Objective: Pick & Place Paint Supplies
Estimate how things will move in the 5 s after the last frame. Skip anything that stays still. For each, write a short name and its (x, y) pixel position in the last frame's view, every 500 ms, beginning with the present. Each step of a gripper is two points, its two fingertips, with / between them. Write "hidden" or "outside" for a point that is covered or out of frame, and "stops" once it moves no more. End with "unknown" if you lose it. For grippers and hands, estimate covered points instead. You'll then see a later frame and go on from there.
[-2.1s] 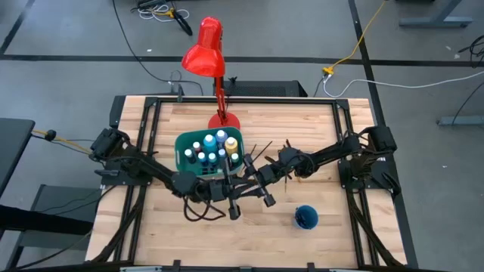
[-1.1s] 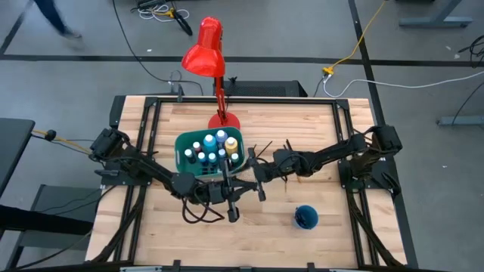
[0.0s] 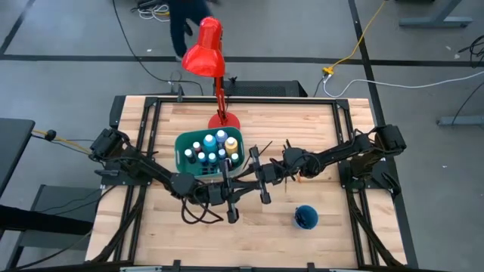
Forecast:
thin dark paintbrush: (250, 181) (247, 182) (244, 172) (267, 175) (291, 203) (302, 217) stops
robot's left gripper: (257, 186)/(257, 187) (255, 185)/(255, 185) (243, 173)/(246, 179) (217, 145)/(225, 151) (214, 143)/(222, 149) (214, 145)/(222, 151) (214, 142)/(223, 147) (219, 144)/(227, 150) stops
robot's right gripper: (234, 184)/(233, 179) (234, 184)/(233, 182) (238, 170)/(238, 168) (264, 172)/(264, 170) (294, 211)/(293, 209) (299, 214)/(298, 212) (299, 219)/(297, 214) (299, 215)/(297, 208) (290, 174)/(291, 166) (283, 158)/(284, 152) (271, 153)/(271, 146)

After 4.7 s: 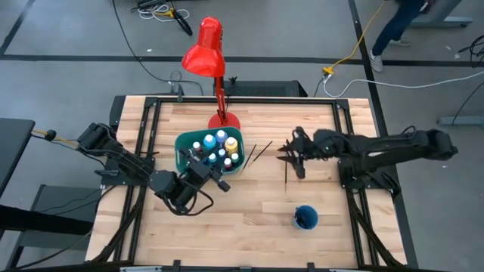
robot's left gripper: (221, 144)/(229, 151) (221, 144)/(228, 151) (245, 166)/(249, 175) (246, 157)/(250, 166) (253, 173)/(254, 182) stops
robot's right gripper: (277, 157)/(277, 151) (271, 153)/(271, 147) (269, 152)/(270, 146) (269, 152)/(270, 146) (268, 152)/(268, 144) (265, 151)/(265, 140) (265, 154)/(265, 144) (263, 153)/(263, 143) (261, 157)/(260, 147) (262, 155)/(262, 147) (264, 158)/(264, 154)

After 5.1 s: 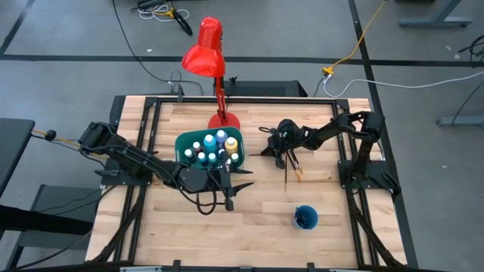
thin dark paintbrush: (262, 154) (260, 157) (258, 158) (257, 159) (257, 159) (261, 162) (268, 167) (285, 181) (307, 200) (297, 227) (297, 226)
robot's right gripper: (264, 158)/(264, 157) (260, 161)/(260, 158) (254, 163)/(254, 159) (253, 164)/(253, 159) (253, 162)/(253, 162) (255, 163)/(255, 163) (260, 168)/(260, 167) (280, 182)/(280, 181) (304, 202)/(304, 202) (295, 233)/(294, 232) (287, 230)/(287, 229)

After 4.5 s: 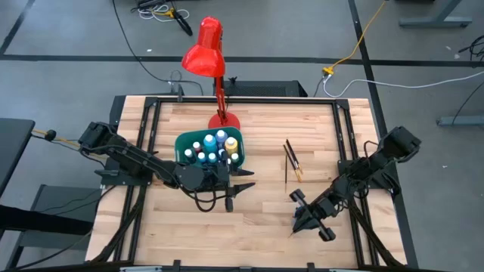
thin dark paintbrush: (297, 227) (297, 226) (297, 225) (296, 224) (288, 215) (284, 212) (284, 212) (284, 211) (284, 210) (285, 208) (303, 216)
robot's left gripper: (254, 173)/(256, 183) (258, 180)/(258, 190) (282, 204)/(279, 214) (288, 213)/(284, 224) (287, 215)/(283, 226) (287, 215)/(287, 216) (287, 214)/(287, 215) (286, 208)/(286, 210) (286, 207)/(285, 209) (287, 204)/(285, 210) (285, 206)/(283, 213)
robot's right gripper: (295, 233)/(294, 232) (287, 230)/(287, 229) (300, 235)/(299, 234) (294, 228)/(294, 227) (284, 212)/(284, 212) (284, 215)/(284, 214) (280, 220)/(278, 214) (274, 213)/(272, 209) (276, 209)/(275, 208) (279, 209)/(278, 208) (304, 217)/(303, 215)

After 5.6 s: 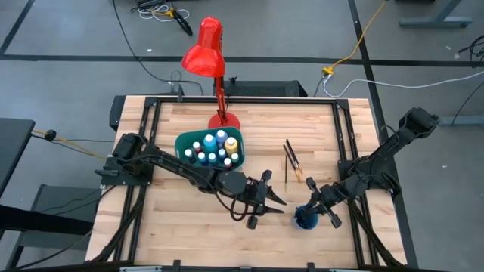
thin dark paintbrush: hidden hidden hidden hidden hidden hidden hidden hidden (240, 152) (239, 158) (240, 168)
green bin of paint bottles: (209, 153) (209, 153) (209, 153) (209, 153) (202, 151) (194, 150) stops
robot's left gripper: (286, 205)/(284, 212) (284, 201)/(283, 208) (269, 179)/(270, 186) (262, 154)/(264, 160) (248, 151)/(249, 157) (240, 155)/(241, 160) (245, 151)/(246, 158) (236, 152)/(237, 159) (233, 156)/(234, 162) (232, 159)/(233, 165) (231, 163)/(233, 169)
robot's right gripper: (301, 214)/(300, 213) (300, 212)/(296, 205) (289, 173)/(290, 165) (281, 163)/(283, 156) (281, 161)/(283, 154) (278, 159)/(280, 152) (253, 156)/(256, 150) (233, 158)/(237, 153) (237, 156)/(242, 152) (243, 157)/(243, 157) (242, 168)/(242, 168)

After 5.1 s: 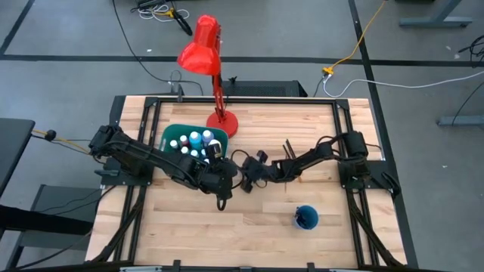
thin dark paintbrush: (240, 170) (242, 176) (246, 178) (245, 179) (245, 180) (265, 185) (300, 197) (310, 212) (307, 213) stops
robot's right gripper: (243, 171)/(243, 170) (245, 179)/(247, 176) (247, 180)/(249, 175) (247, 178)/(248, 177) (247, 181)/(247, 181) (266, 184)/(266, 183) (305, 195)/(305, 195) (325, 207)/(325, 207) (324, 213)/(324, 213) (314, 214)/(314, 211) (305, 217)/(303, 211)

